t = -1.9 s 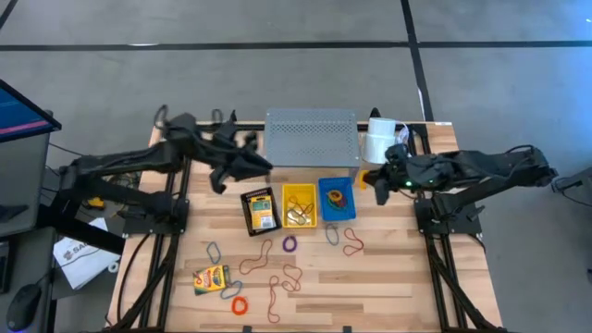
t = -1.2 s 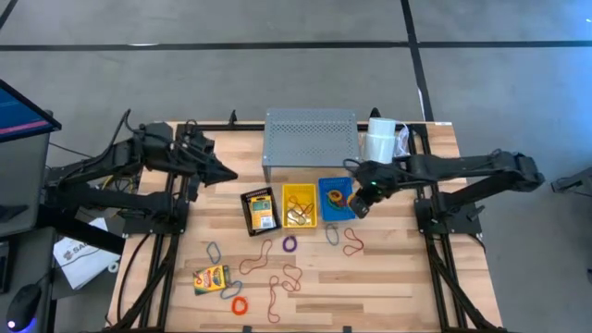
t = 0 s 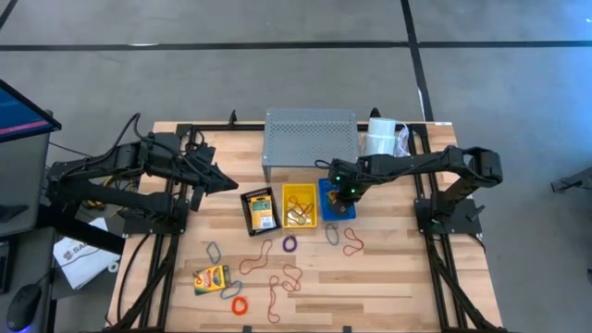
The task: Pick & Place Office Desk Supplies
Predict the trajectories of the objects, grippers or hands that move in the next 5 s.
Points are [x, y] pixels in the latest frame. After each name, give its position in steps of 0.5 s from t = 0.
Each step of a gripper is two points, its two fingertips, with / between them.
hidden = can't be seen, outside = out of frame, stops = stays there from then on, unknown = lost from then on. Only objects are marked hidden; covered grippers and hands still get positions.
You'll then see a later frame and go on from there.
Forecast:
red rubber band: [352, 242] [352, 242] [352, 242] [352, 242] [352, 242] [352, 242] [352, 242] [352, 242] [347, 243] [340, 244] [332, 238]
robot's right gripper: [338, 204]/[339, 204] [336, 207]/[341, 202] [337, 209]/[343, 202] [358, 228]/[361, 222] [354, 242]/[358, 235] [355, 244]/[359, 236] [357, 242]/[360, 235] [359, 238]/[359, 237] [357, 241]/[357, 241] [353, 243]/[353, 243] [332, 226]/[332, 226]

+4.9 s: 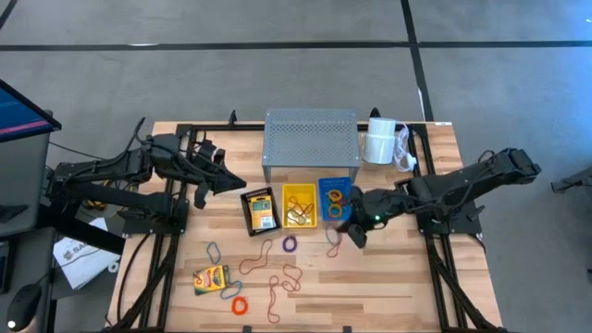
red rubber band: [335, 244] [320, 213] [301, 206] [298, 201] [299, 194] [301, 192] [301, 195] [299, 202] stops
robot's right gripper: [337, 231]/[337, 231] [322, 201]/[322, 201] [297, 198]/[297, 198] [290, 196]/[290, 196] [300, 190]/[300, 190] [301, 190]/[301, 190] [301, 196]/[306, 189] [303, 212]/[308, 205] [300, 210]/[304, 206] [303, 205]/[307, 202] [308, 211]/[312, 206]

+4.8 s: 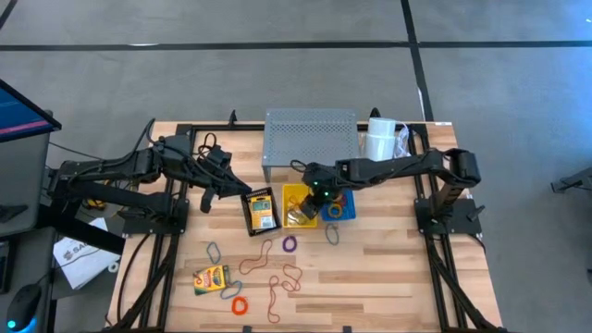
robot's right gripper: [305, 208]/[309, 205] [303, 213]/[305, 207] [300, 210]/[299, 204] [299, 207]/[297, 200] [314, 212]/[316, 206] [333, 234]/[337, 229] [326, 244]/[331, 240] [327, 243]/[332, 239] [329, 240]/[329, 240] [321, 251]/[321, 251] [308, 231]/[308, 231]

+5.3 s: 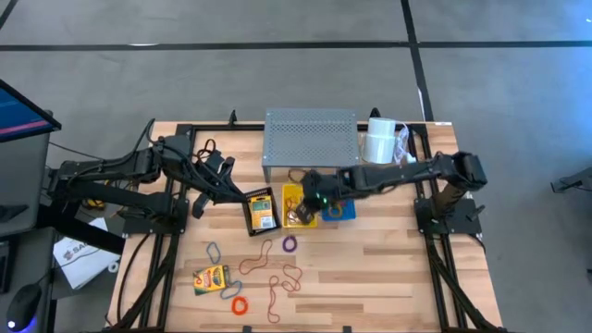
robot's left gripper: [248, 201]/[248, 201] [248, 200]/[248, 200] [249, 199]/[248, 199] [249, 199]/[248, 199] [248, 199]/[248, 200] [245, 211]/[245, 211] [237, 249]/[237, 249] [227, 268]/[227, 268] [229, 266]/[228, 267] [233, 271]/[225, 275] [234, 271]/[224, 274]
robot's right gripper: [303, 204]/[303, 204] [302, 198]/[302, 198] [300, 205]/[300, 205] [295, 209]/[298, 205] [294, 206]/[302, 199] [302, 213]/[306, 208] [339, 212]/[342, 208] [355, 225]/[357, 220] [370, 248]/[372, 243] [373, 250]/[376, 247] [372, 252]/[375, 249]

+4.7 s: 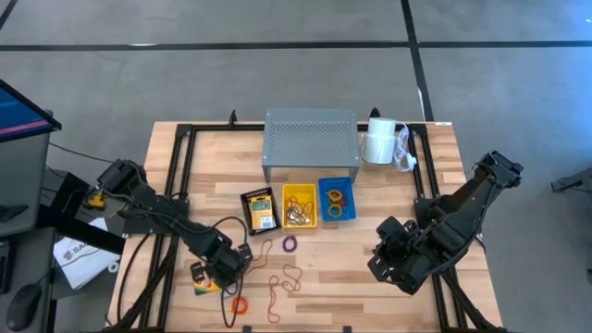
yellow crayon box: [212, 279] [211, 280] [211, 280] [209, 281] [207, 282] [205, 282] [211, 278] [223, 270] [237, 249] [250, 220] [258, 206]
robot's left gripper: [232, 270]/[222, 274] [235, 272]/[225, 275] [233, 273]/[223, 277] [231, 273]/[222, 276] [223, 278]/[220, 279] [222, 279]/[221, 279] [220, 274]/[220, 274] [228, 265]/[228, 265] [239, 241]/[239, 241] [253, 210]/[253, 210] [256, 197]/[256, 197]
robot's right gripper: [373, 251]/[376, 248] [372, 252]/[375, 249] [372, 253]/[376, 250] [374, 256]/[378, 252] [375, 256]/[378, 252] [375, 256]/[378, 252] [371, 254]/[374, 251] [345, 238]/[348, 235] [316, 231]/[320, 227] [321, 220]/[326, 216] [321, 220]/[326, 216]

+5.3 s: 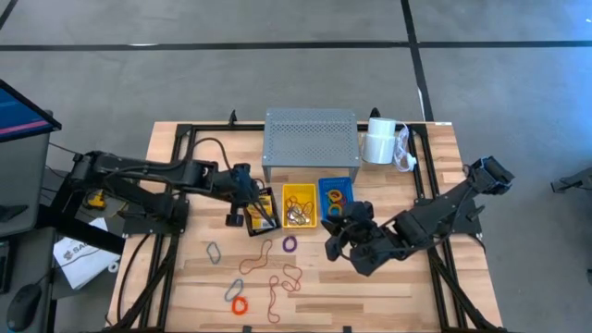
robot's left gripper: [257, 200]/[257, 200] [256, 205]/[256, 205] [256, 210]/[256, 210] [257, 209]/[257, 209] [258, 203]/[258, 206] [257, 200]/[257, 207] [259, 202]/[258, 211] [256, 207]/[255, 216] [217, 244]/[210, 251] [216, 253]/[206, 259] [221, 253]/[207, 263]
robot's right gripper: [322, 221]/[326, 217] [325, 219]/[329, 215] [326, 218]/[330, 214] [326, 218]/[330, 215] [326, 220]/[330, 216] [326, 221]/[331, 218] [327, 223]/[331, 219] [328, 224]/[332, 220] [329, 224]/[333, 220] [328, 224]/[332, 220] [329, 231]/[333, 227]

